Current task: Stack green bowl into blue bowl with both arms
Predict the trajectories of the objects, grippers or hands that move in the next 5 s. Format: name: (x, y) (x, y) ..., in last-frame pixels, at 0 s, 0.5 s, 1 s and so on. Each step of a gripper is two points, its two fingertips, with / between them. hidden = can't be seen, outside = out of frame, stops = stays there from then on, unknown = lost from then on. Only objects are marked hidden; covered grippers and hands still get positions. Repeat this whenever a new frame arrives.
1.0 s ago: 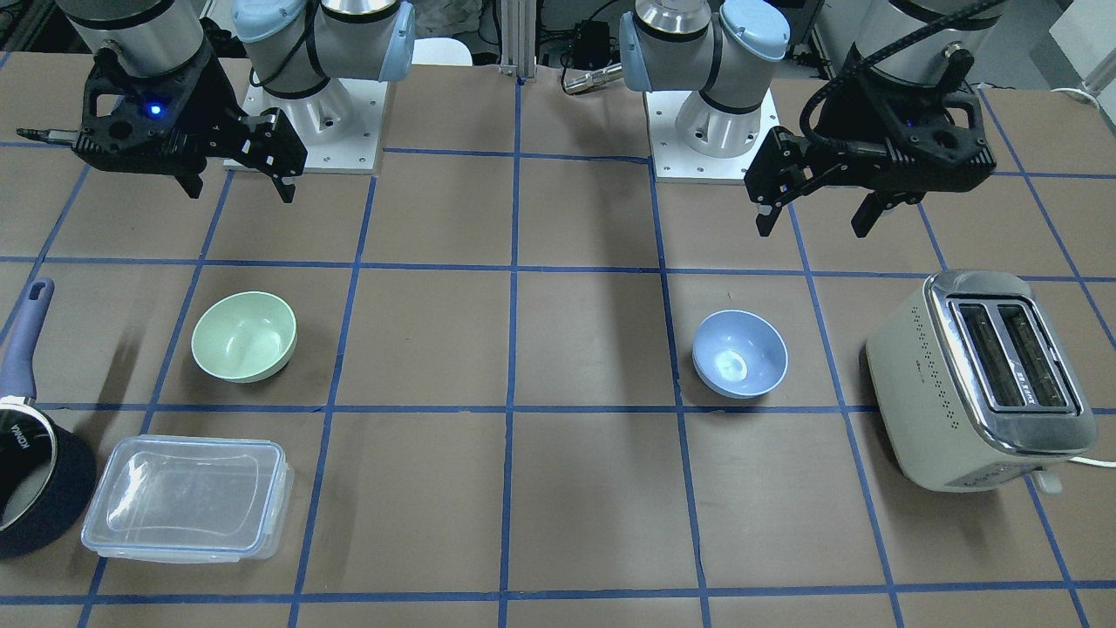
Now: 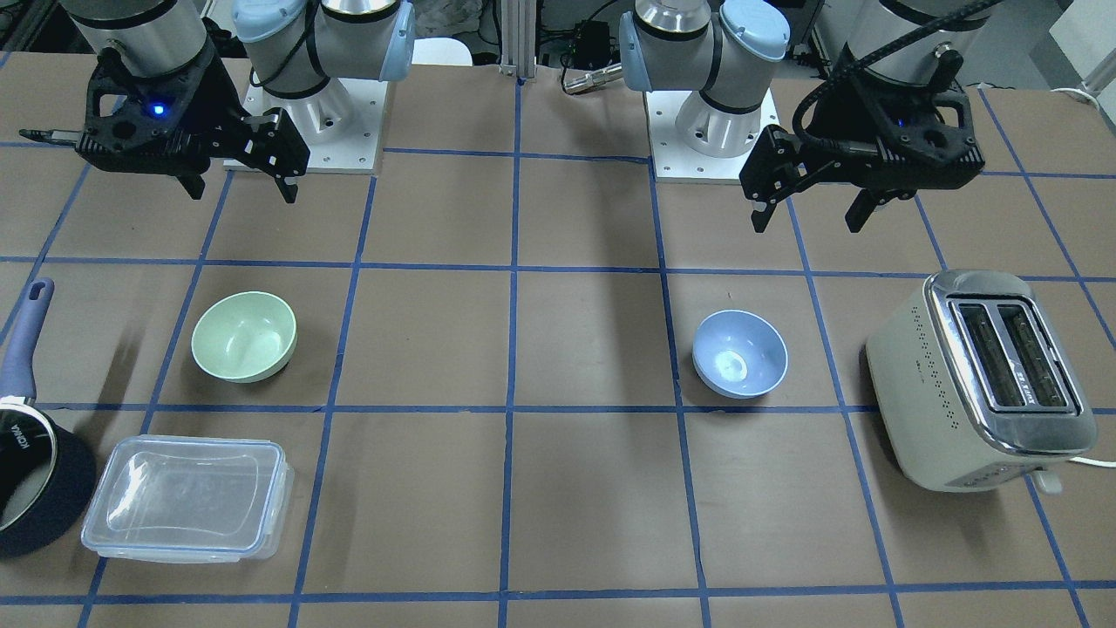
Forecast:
blue bowl: (739, 354) (739, 354) (739, 354) (739, 354) (739, 354) (735, 356) (717, 363) (698, 370) (618, 389) (535, 410) (520, 422)
robot's left gripper: (846, 228)/(759, 228) (835, 233)/(751, 233) (816, 251)/(736, 251) (776, 285)/(705, 285) (737, 326)/(674, 325) (717, 346)/(662, 344) (694, 360)/(686, 360) (652, 371)/(648, 371) (532, 380)/(529, 381) (487, 418)/(483, 419) (488, 422)/(465, 426)
robot's right gripper: (290, 198)/(206, 194) (292, 198)/(207, 195) (290, 199)/(206, 196) (288, 199)/(204, 196) (287, 200)/(203, 197) (285, 201)/(200, 198) (206, 216)/(120, 216) (131, 283)/(59, 278) (183, 323)/(121, 323) (217, 347)/(157, 352) (224, 346)/(181, 349)

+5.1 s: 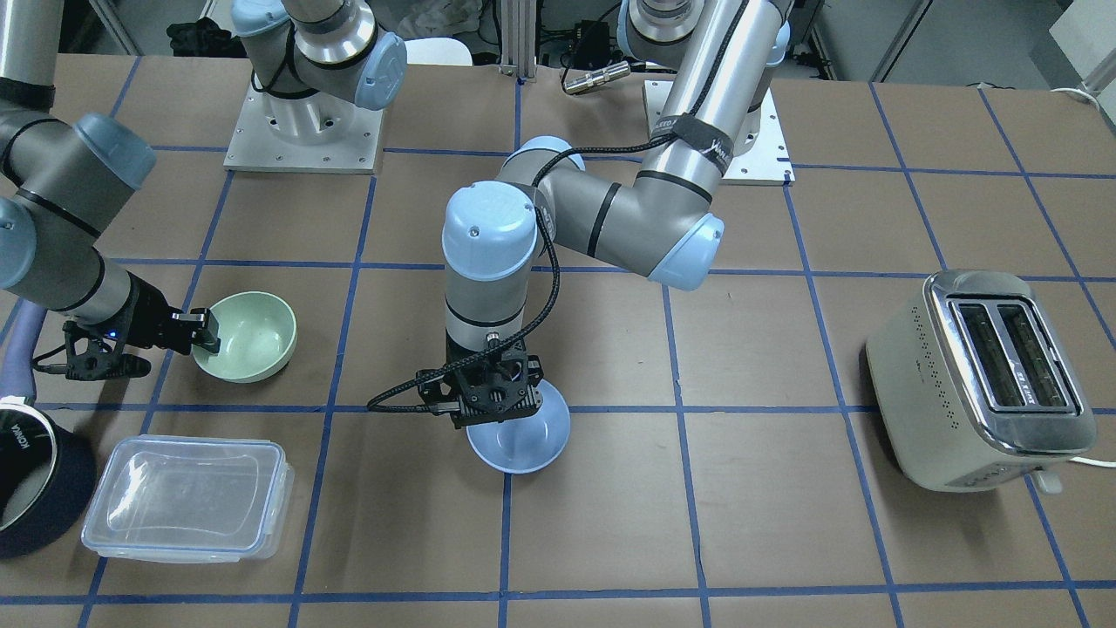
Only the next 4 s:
green bowl: (244, 337) (228, 328) (280, 338) (380, 362) (480, 385) (506, 400) (512, 411) (516, 420) (516, 420)
robot's left gripper: (495, 419)/(463, 424) (634, 388)/(554, 388) (829, 318)/(741, 305) (844, 283)/(754, 275) (849, 263)/(758, 259) (857, 256)/(765, 252) (852, 256)/(761, 251) stops
robot's right gripper: (221, 345)/(188, 348) (204, 334)/(201, 335) (204, 342)/(201, 342) (356, 372)/(353, 372) (451, 389)/(448, 389) (473, 402)/(470, 402) (483, 402)/(478, 401) (486, 406)/(438, 404) (400, 363)/(329, 353)

